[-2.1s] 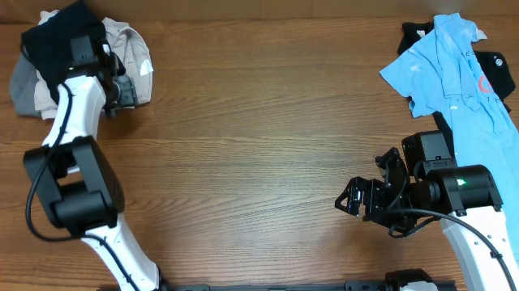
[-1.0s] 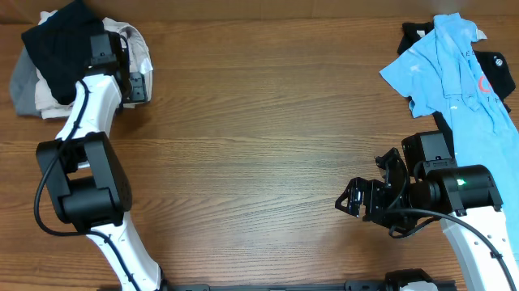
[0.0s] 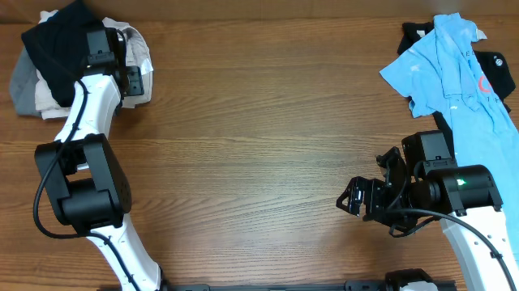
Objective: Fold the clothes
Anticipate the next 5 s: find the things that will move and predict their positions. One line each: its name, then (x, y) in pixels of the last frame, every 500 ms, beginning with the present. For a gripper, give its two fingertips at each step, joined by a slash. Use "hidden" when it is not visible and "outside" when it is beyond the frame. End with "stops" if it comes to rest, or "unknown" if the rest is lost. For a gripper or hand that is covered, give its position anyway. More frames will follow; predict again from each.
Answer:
robot's left gripper: (106, 87)/(132, 84) (109, 91)/(134, 88) (108, 88)/(132, 85) (128, 93)/(130, 93) (131, 99)/(158, 97) (116, 44)/(116, 44) (68, 15)/(68, 15) (49, 72)/(49, 72) (40, 46)/(40, 46) (57, 26)/(57, 26) (94, 52)/(95, 51)
robot's right gripper: (337, 206)/(374, 218) (337, 206)/(374, 218) (337, 206)/(374, 218) (337, 206)/(374, 218) (338, 207)/(375, 219) (338, 207)/(375, 219) (338, 206)/(375, 218) (338, 207)/(375, 219) (338, 214)/(375, 226) (337, 213)/(374, 226) (334, 213)/(369, 228)

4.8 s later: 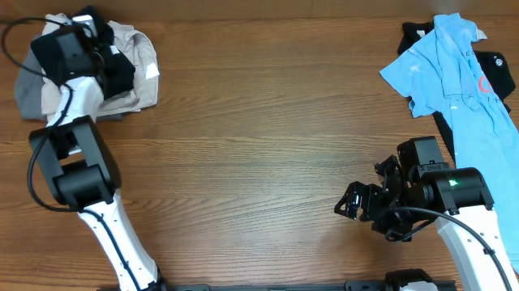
robot's left gripper: (97, 53)/(97, 53) (53, 24)/(74, 19) (42, 25)/(94, 11) (105, 135)/(155, 134) (137, 202)/(189, 215) (145, 204)/(193, 215) (144, 204)/(192, 215) (133, 205)/(184, 212) stops
robot's right gripper: (335, 212)/(371, 227) (332, 209)/(366, 223) (337, 196)/(368, 207) (352, 252)/(380, 249) (372, 263)/(402, 262) (379, 249)/(411, 247) (378, 255)/(409, 255) (383, 247)/(416, 248) (383, 193)/(423, 188) (364, 168)/(400, 164) (368, 162)/(406, 157)

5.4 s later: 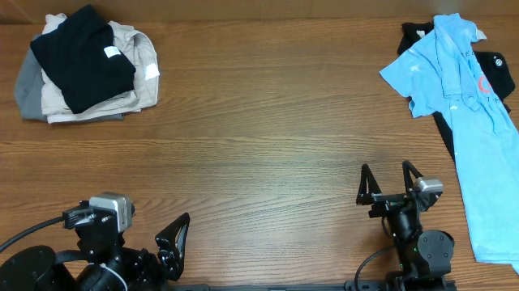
robot's left gripper: (132, 205)/(182, 211) (132, 205)/(182, 211) (132, 205)/(182, 211) (133, 210)/(184, 217) (157, 189)/(202, 205) (173, 174)/(213, 191) (159, 173)/(200, 181) (145, 166)/(189, 170) (138, 171)/(182, 171) stops

